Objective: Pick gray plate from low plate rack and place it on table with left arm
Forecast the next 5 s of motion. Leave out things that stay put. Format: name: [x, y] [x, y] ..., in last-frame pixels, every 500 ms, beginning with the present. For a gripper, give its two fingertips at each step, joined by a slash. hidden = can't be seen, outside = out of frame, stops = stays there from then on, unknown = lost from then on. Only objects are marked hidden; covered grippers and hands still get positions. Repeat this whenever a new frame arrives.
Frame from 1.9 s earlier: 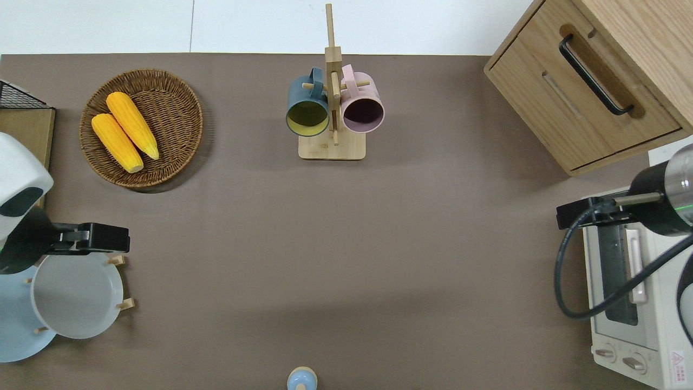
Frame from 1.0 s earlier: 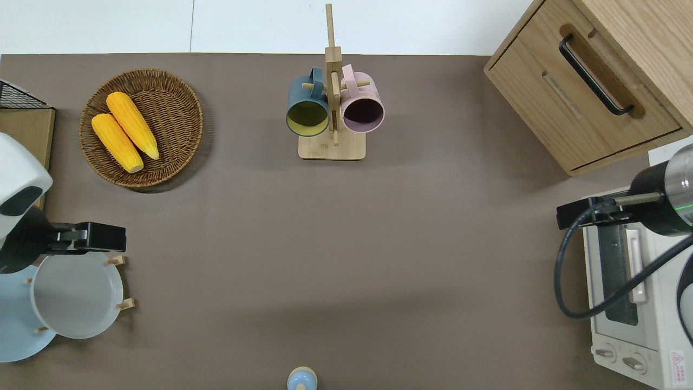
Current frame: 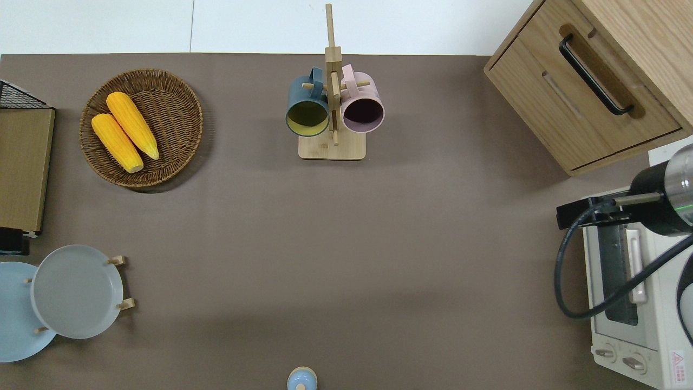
gray plate: [77, 292] [77, 292] [77, 292] [77, 292] [77, 292] [77, 292] [77, 292] [77, 292] [76, 292] [71, 295] [55, 295]
robot's left gripper: [25, 250]/outside [13, 264]/outside [38, 273]/outside [47, 279]/outside [54, 281]/outside [64, 287]/[10, 296] [73, 290]/[21, 298] [69, 292]/[37, 298] [59, 294]/[54, 295] [55, 298]/[49, 299] [35, 298]/[29, 298]

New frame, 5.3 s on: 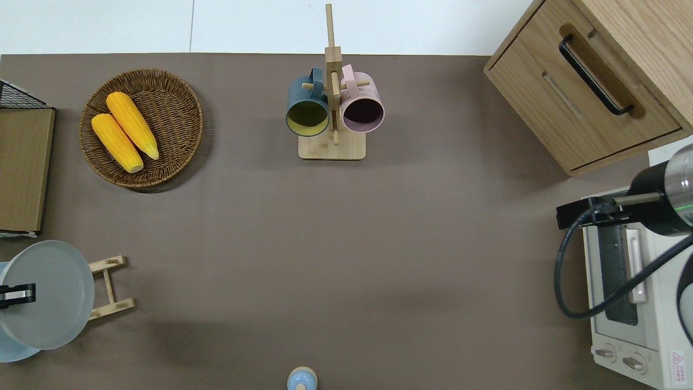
gray plate: [45, 295] [74, 289] [103, 285] [128, 291] [153, 297] [176, 302] [190, 304] [198, 307] stops
robot's left gripper: [26, 297]/[20, 298] [41, 292]/[35, 294] [84, 286]/[79, 287] [123, 283]/[119, 285] [146, 293]/[142, 294] [158, 302]/[155, 302] [174, 301]/[171, 302] [182, 304]/[179, 304] [184, 304]/[180, 304] [184, 304]/[180, 303] [192, 302]/[165, 300]

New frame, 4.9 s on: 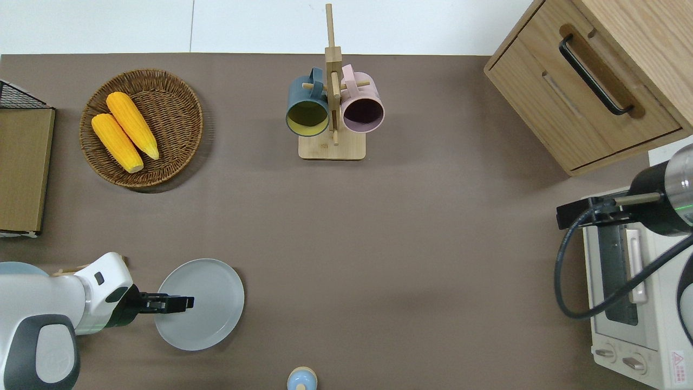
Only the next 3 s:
robot's left gripper: [191, 303]/[168, 301] [185, 290]/[151, 288] [162, 277]/[122, 277] [122, 271]/[74, 275] [91, 268]/[36, 270] [68, 273]/[5, 274] [72, 277]/[7, 276]

